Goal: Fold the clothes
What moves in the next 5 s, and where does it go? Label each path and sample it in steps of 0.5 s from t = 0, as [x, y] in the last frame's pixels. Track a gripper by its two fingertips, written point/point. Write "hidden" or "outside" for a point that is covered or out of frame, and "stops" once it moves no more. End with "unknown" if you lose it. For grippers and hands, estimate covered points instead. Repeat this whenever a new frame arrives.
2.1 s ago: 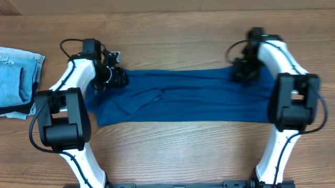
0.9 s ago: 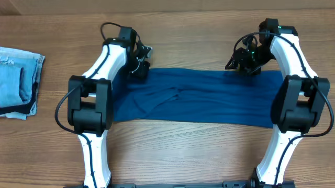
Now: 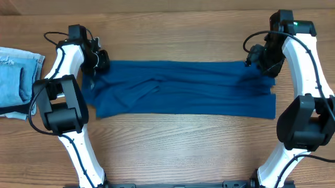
blue t-shirt: [178, 88] [171, 92] stops
robot's left gripper: [109, 69]/[109, 69] [86, 74]/[95, 71] [88, 90]/[99, 85] [95, 81]/[100, 78] [75, 61]/[96, 53] [28, 54]/[64, 43] [8, 71]/[49, 55] stops
robot's right gripper: [246, 67]/[261, 74] [236, 63]/[250, 69] [231, 61]/[244, 67] [231, 61]/[244, 67] [232, 59]/[248, 67] [259, 61]/[263, 65] [253, 87]/[255, 88] [266, 73]/[273, 80] [256, 84]/[266, 97] [254, 76]/[259, 90] [270, 77]/[277, 91]

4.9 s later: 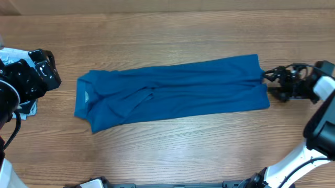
blue t-shirt: [171, 92] [171, 92] [171, 92] [171, 92] [191, 95] [213, 91] [225, 88] [237, 88] [227, 88] [211, 89] [204, 91]
robot's right gripper: [264, 76]/[271, 89] [250, 73]/[261, 84] [253, 77]/[259, 84] [256, 83]/[256, 83] [283, 89]/[283, 89] [315, 66]/[315, 66] [313, 48]/[313, 48] outside [247, 41]/[247, 41] [193, 64]/[193, 64] [166, 81]/[180, 82]

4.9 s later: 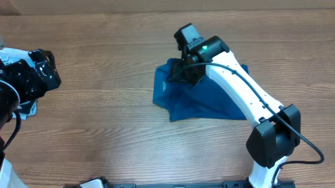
robot's left gripper: [8, 72]/[48, 55] [8, 72]/[48, 55] [8, 72]/[48, 55] [8, 72]/[48, 55] [8, 72]/[48, 55] [8, 72]/[49, 55] [8, 72]/[49, 55] [8, 72]/[49, 55] [8, 72]/[49, 55] [8, 72]/[48, 55] [38, 57]/[74, 46]
robot's right gripper: [173, 80]/[179, 81] [165, 77]/[184, 78] [199, 80]/[199, 80] [187, 105]/[187, 105] [183, 84]/[184, 84] [201, 86]/[202, 86] [179, 102]/[179, 102] [179, 86]/[180, 86] [168, 79]/[169, 78] [212, 45]/[224, 48] [234, 47]/[246, 53]

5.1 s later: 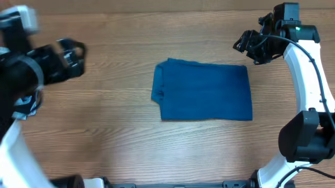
blue t-shirt: [202, 91] [202, 91] [202, 91] [202, 91] [202, 91] [202, 91] [202, 91] [198, 89] [184, 84] stops
robot's left gripper: [55, 57]/[88, 47] [168, 83]/[171, 84] [167, 98]/[169, 98] [163, 98]/[167, 99] [163, 98]/[167, 99] [162, 97]/[166, 98] [170, 60]/[176, 61] [169, 76]/[172, 76] [140, 53]/[144, 53] [133, 48]/[139, 47] [102, 42]/[119, 40]
robot's right gripper: [234, 48]/[247, 54] [240, 59]/[244, 61] [239, 70]/[239, 70] [254, 62]/[254, 62] [228, 77]/[228, 77] [262, 69]/[262, 69] [255, 62]/[257, 64] [244, 63]/[247, 65] [239, 61]/[251, 71] [225, 79]/[237, 85] [216, 83]/[221, 86]

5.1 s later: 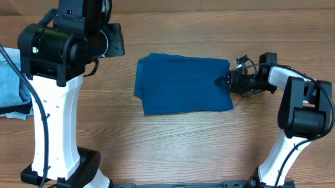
blue t-shirt: [184, 84] [196, 84] [239, 79] [237, 80] [235, 80] stops
robot's left gripper: [102, 42]/[119, 40] [89, 44]/[126, 38] stops
robot's right gripper: [215, 83]/[220, 86] [231, 82]/[232, 83] [276, 66]/[277, 66] [271, 57]/[272, 57] [241, 67]/[242, 67] [209, 75]/[224, 73] [228, 56]/[228, 56] [225, 76]/[226, 76] [225, 56]/[228, 57] [208, 50]/[208, 50] [242, 75]/[242, 75]

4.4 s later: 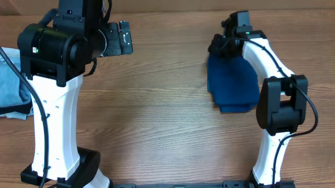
blue t-shirt: [233, 81] [233, 81] [233, 81] [233, 81] [223, 78] [200, 77] [164, 76] [164, 77] [161, 79] [160, 84] [160, 84]
robot's left gripper: [88, 43]/[124, 37] [88, 43]/[124, 37] [88, 43]/[124, 37] [88, 42]/[124, 36] [88, 41]/[125, 35] [88, 44]/[124, 38] [88, 46]/[125, 41] [123, 86]/[138, 81] [142, 94]/[154, 90] [133, 98]/[146, 95] [139, 98]/[149, 95]
robot's right gripper: [210, 49]/[210, 49] [243, 69]/[243, 69] [236, 100]/[236, 100] [260, 67]/[261, 68] [256, 86]/[256, 86] [208, 95]/[208, 96] [192, 104]/[192, 104] [206, 57]/[206, 57] [192, 77]/[192, 77] [190, 94]/[190, 94] [179, 86]/[179, 86]

